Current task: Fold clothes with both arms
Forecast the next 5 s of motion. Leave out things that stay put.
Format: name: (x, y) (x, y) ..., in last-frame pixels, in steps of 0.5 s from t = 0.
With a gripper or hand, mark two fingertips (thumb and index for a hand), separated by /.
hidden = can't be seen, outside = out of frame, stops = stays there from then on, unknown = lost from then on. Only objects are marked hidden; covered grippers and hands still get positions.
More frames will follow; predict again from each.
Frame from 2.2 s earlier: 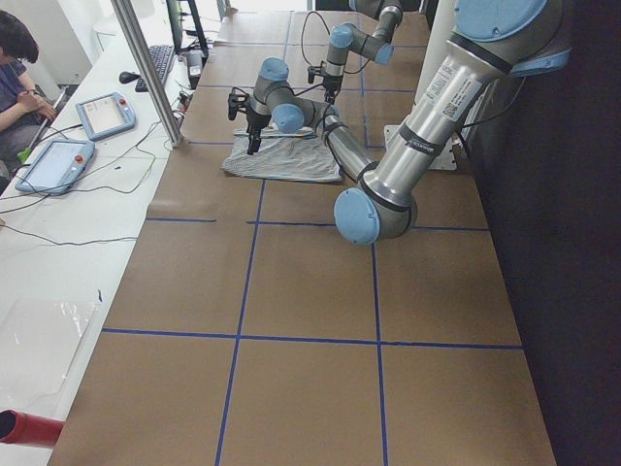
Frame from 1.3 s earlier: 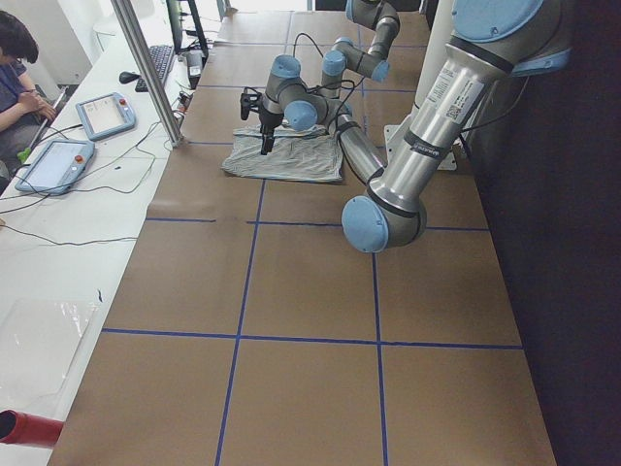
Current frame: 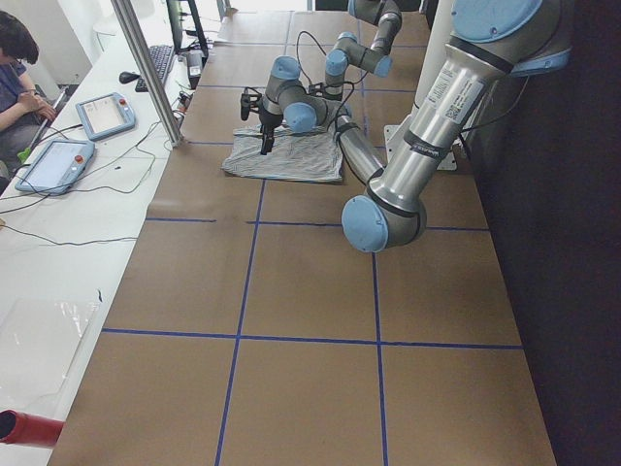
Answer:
human hand on the left: (36, 94)/(43, 102) (36, 94)/(43, 102) (37, 95)/(44, 103) (37, 95)/(45, 104) (38, 96)/(45, 104) (39, 96)/(45, 104) (19, 79)/(27, 81) (7, 70)/(16, 68) (6, 71)/(14, 67) (5, 72)/(13, 67) (12, 77)/(19, 74)
robot's right gripper: (334, 125)/(331, 109) (331, 114)/(327, 98) (313, 129)/(309, 113) (310, 134)/(306, 118) (312, 134)/(308, 119) (311, 131)/(308, 115) (315, 110)/(311, 94) (303, 111)/(299, 96) (286, 132)/(282, 117) stops

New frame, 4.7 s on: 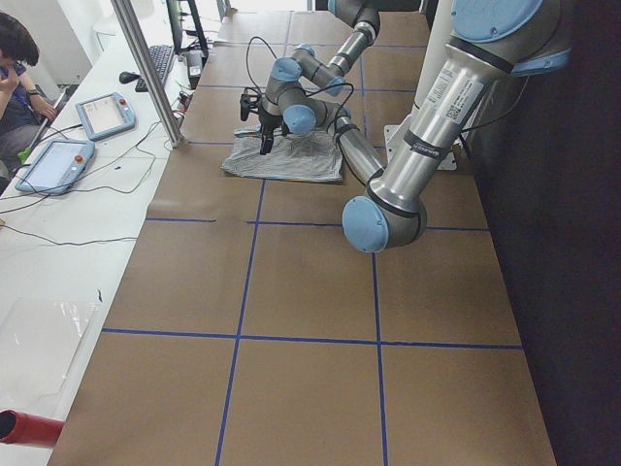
human hand on the left: (5, 72)/(13, 67) (18, 81)/(25, 81) (30, 90)/(37, 94) (36, 94)/(43, 101) stops
robot's right gripper: (284, 135)/(281, 119) (286, 136)/(282, 120) (286, 134)/(282, 118) (285, 132)/(282, 116) (286, 122)/(282, 106) (282, 110)/(278, 94) (269, 117)/(265, 101) (256, 129)/(252, 113) (252, 134)/(248, 117) (250, 131)/(247, 114) (241, 115)/(237, 98)

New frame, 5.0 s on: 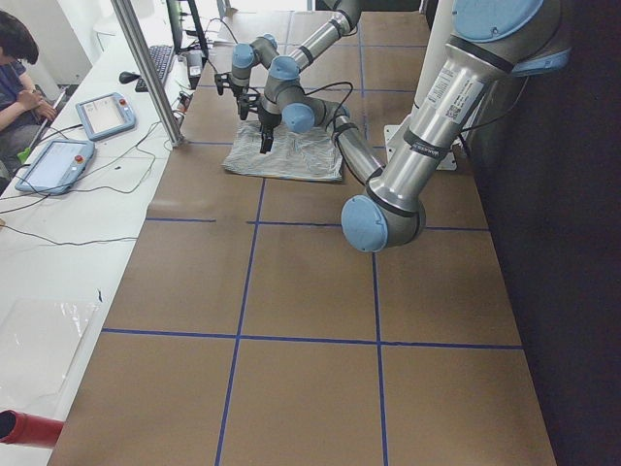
robot's left gripper: (263, 153)/(263, 133) (266, 154)/(266, 134) (299, 157)/(292, 137) (336, 169)/(323, 153) (343, 181)/(330, 167) (343, 187)/(331, 174) (342, 183)/(331, 172) (340, 181)/(333, 173) (337, 176)/(336, 175) (340, 170)/(339, 169) (341, 167)/(341, 167)
robot's right gripper: (241, 115)/(237, 98) (243, 109)/(239, 94) (268, 101)/(268, 89) (288, 101)/(290, 90) (292, 104)/(294, 94) (292, 105)/(295, 95) (292, 105)/(295, 95) (292, 105)/(295, 95) (293, 105)/(295, 95) (301, 104)/(305, 95) (325, 116)/(336, 108)

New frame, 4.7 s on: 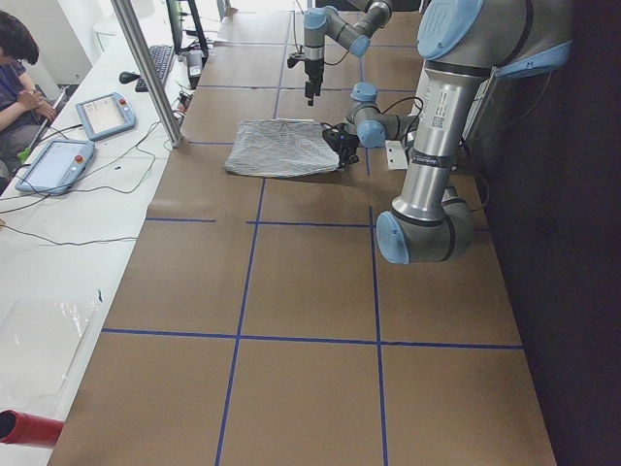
striped shirt: (286, 149) (286, 149) (286, 149) (286, 149) (286, 149) (286, 149) (287, 149) (288, 149) (292, 149) (305, 149) (317, 149)
human hand on the left: (35, 93)/(41, 100) (35, 93)/(41, 100) (35, 93)/(41, 100) (36, 93)/(42, 99) (36, 92)/(44, 99) (37, 92)/(45, 98) (37, 91)/(45, 97) (37, 91)/(45, 97) (35, 90)/(43, 96) (27, 88)/(36, 93) (19, 85)/(28, 91)
robot's left gripper: (341, 168)/(341, 167) (341, 167)/(341, 167) (342, 167)/(341, 167) (342, 167)/(342, 167) (342, 167)/(342, 167) (342, 168)/(342, 168) (342, 168)/(342, 168) (342, 168)/(342, 167) (342, 165)/(342, 165) (361, 158)/(360, 157) (378, 151)/(378, 151)
robot's right gripper: (312, 107)/(319, 98) (333, 123)/(345, 115) (335, 132)/(348, 124) (332, 138)/(346, 130) (332, 138)/(347, 130) (332, 139)/(347, 130) (335, 139)/(344, 134) (339, 136)/(340, 136) (340, 134)/(340, 133) (350, 125)/(351, 125) (360, 124)/(360, 124)

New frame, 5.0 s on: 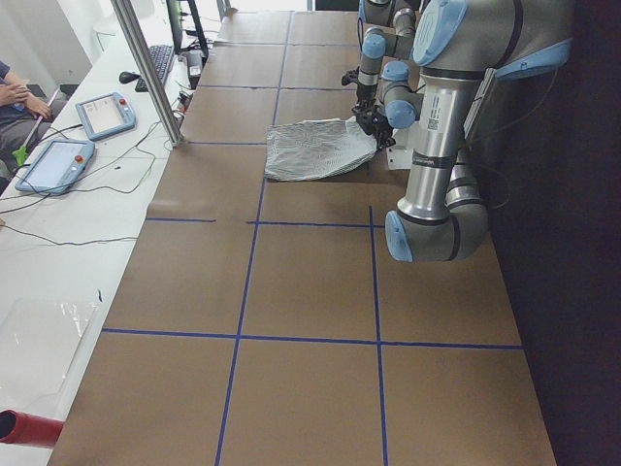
striped shirt: (317, 149) (309, 149) (301, 150) (296, 150) (293, 150) (291, 150) stops
human hand on the left: (19, 85)/(28, 91) (16, 115)/(23, 123) (13, 145)/(19, 154) (15, 158)/(19, 168) (21, 154)/(25, 164) (23, 153)/(27, 162) (24, 152)/(28, 161) (24, 153)/(27, 162) (21, 156)/(25, 166) (19, 160)/(22, 170) (19, 161)/(22, 171)
human hand on the right: (46, 108)/(46, 118) (34, 104)/(32, 114) (22, 99)/(19, 109) (23, 99)/(20, 109) (37, 101)/(34, 112) (41, 101)/(38, 112) (43, 101)/(39, 111) stops
robot's left gripper: (378, 151)/(378, 151) (346, 146)/(346, 146) (308, 148)/(308, 148) (299, 154)/(299, 153) (285, 156)/(285, 155) (227, 178)/(219, 163) (228, 178)/(221, 158) (241, 175)/(240, 154) (212, 205)/(223, 184) (211, 272)/(234, 249) (228, 322)/(249, 295)
robot's right gripper: (360, 124)/(360, 124) (334, 115)/(335, 115) (300, 118)/(300, 118) (281, 122)/(282, 121) (273, 127)/(274, 127) (250, 127)/(259, 123) (243, 117)/(256, 111) (256, 84)/(265, 76) (277, 34)/(278, 24) (308, 10)/(305, 2) (313, 8)/(310, 1)

